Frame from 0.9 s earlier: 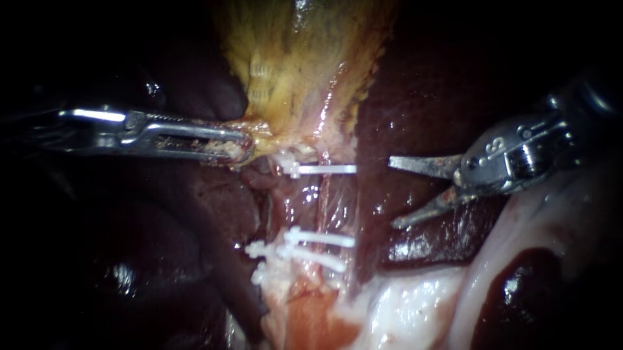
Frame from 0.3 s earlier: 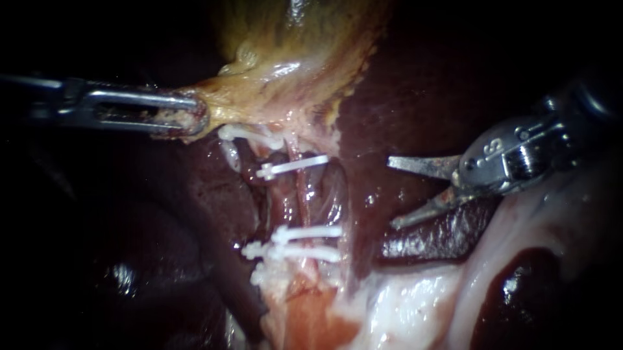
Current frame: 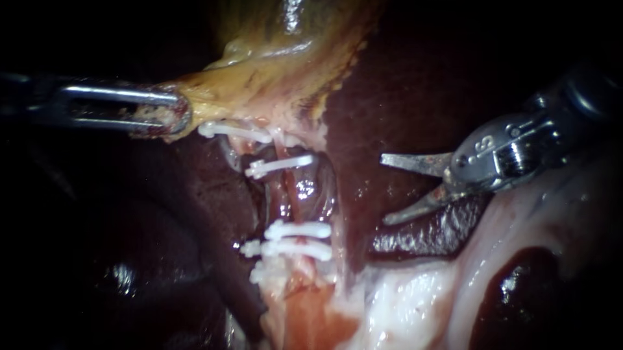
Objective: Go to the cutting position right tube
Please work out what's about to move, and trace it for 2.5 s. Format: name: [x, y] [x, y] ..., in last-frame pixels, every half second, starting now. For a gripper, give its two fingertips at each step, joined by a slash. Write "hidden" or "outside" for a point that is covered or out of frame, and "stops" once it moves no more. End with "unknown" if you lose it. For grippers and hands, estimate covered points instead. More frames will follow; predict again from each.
thin red tube with white clips: [291, 201] [289, 202] [289, 202] [289, 202] [286, 204] [276, 208]
left gripper: [189, 106]/[185, 125] [184, 114]/[180, 134] stops
right gripper: [381, 158]/[384, 221] [359, 157]/[353, 219] [311, 176]/[302, 233] [276, 178]/[259, 219] [243, 179]/[233, 222] [217, 195]/[217, 242]

